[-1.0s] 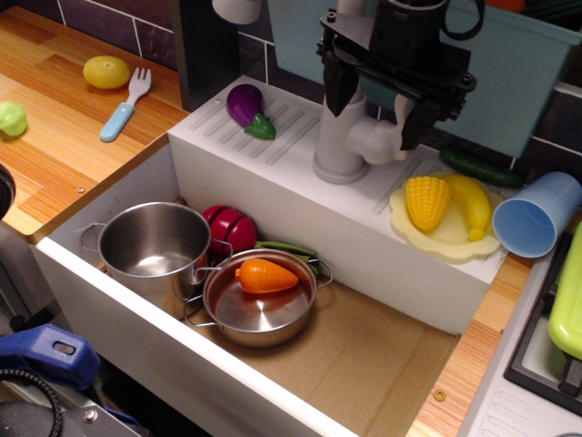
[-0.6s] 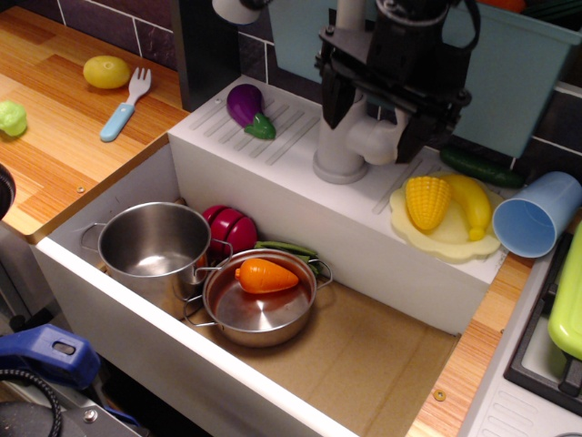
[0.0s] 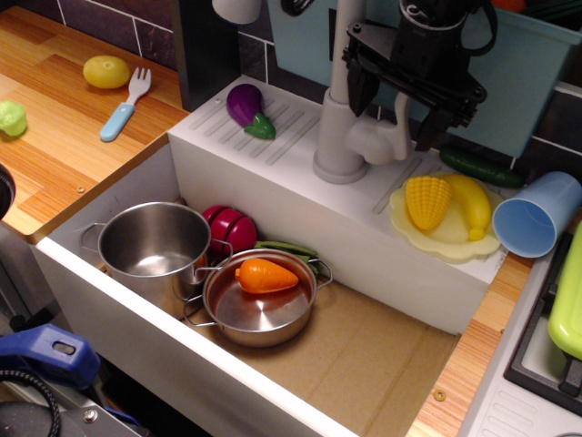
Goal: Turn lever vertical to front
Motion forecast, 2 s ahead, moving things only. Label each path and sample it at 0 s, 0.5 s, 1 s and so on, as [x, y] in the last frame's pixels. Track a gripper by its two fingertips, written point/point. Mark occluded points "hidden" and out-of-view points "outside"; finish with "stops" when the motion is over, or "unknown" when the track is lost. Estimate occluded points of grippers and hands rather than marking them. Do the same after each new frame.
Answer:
grey faucet lever: [397, 127] [397, 127] [397, 127] [390, 136] [377, 157]
black robot gripper: [356, 116]/[417, 151] [366, 101]/[426, 136] [380, 116]/[406, 127] [373, 132]/[394, 142] [353, 171]/[375, 178]

